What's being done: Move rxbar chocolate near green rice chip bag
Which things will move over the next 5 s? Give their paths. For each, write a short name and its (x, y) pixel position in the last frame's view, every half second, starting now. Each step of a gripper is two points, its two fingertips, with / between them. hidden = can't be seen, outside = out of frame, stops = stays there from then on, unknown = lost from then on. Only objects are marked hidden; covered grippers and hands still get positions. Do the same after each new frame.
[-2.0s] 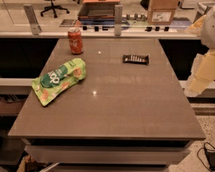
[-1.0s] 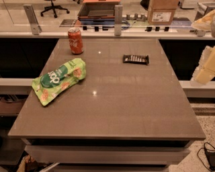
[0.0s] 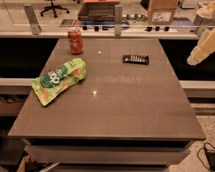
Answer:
white robot gripper with yellow fingers: (190, 62)/(198, 12) (184, 60)/(196, 17) (181, 60)/(195, 21) (179, 61)/(191, 27) (175, 62)/(187, 30) (171, 62)/(181, 32) (166, 62)/(177, 35) (162, 63)/(171, 37) (157, 64)/(165, 40) (152, 66)/(159, 44) (146, 68)/(153, 47)

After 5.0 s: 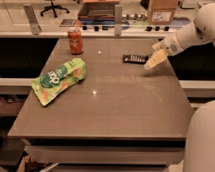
white robot gripper with yellow fingers: (146, 68)/(153, 47) (142, 67)/(148, 47) (138, 68)/(144, 49) (135, 67)/(141, 51) (134, 65)/(140, 51) (135, 62)/(139, 52) (136, 59)/(138, 52) stops

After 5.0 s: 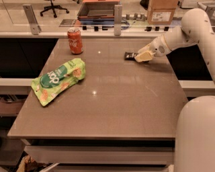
black rxbar chocolate bar: (137, 57) (137, 57) (136, 54) (136, 49) (136, 47) (133, 45) (130, 46) (126, 50) (122, 56) (117, 63) (109, 70)
white robot gripper with yellow fingers: (136, 59)/(138, 52) (136, 59)/(138, 51) (136, 56)/(137, 48) (136, 51)/(138, 44) (135, 49)/(137, 41) (132, 48)/(134, 40) (129, 48)/(131, 40) (125, 53)/(127, 44) (122, 59)/(123, 49) (116, 67)/(117, 56) (109, 74)/(109, 62)

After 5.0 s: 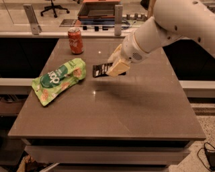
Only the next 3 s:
black rxbar chocolate bar: (109, 70) (100, 76) (94, 80) (91, 83) (87, 85) (87, 86) (90, 91)
white robot gripper with yellow fingers: (109, 74)/(109, 62) (100, 80)/(99, 68) (94, 84)/(93, 72) (91, 86)/(89, 74) (88, 89)/(85, 77) (88, 90)/(84, 72) (91, 97)/(84, 63)

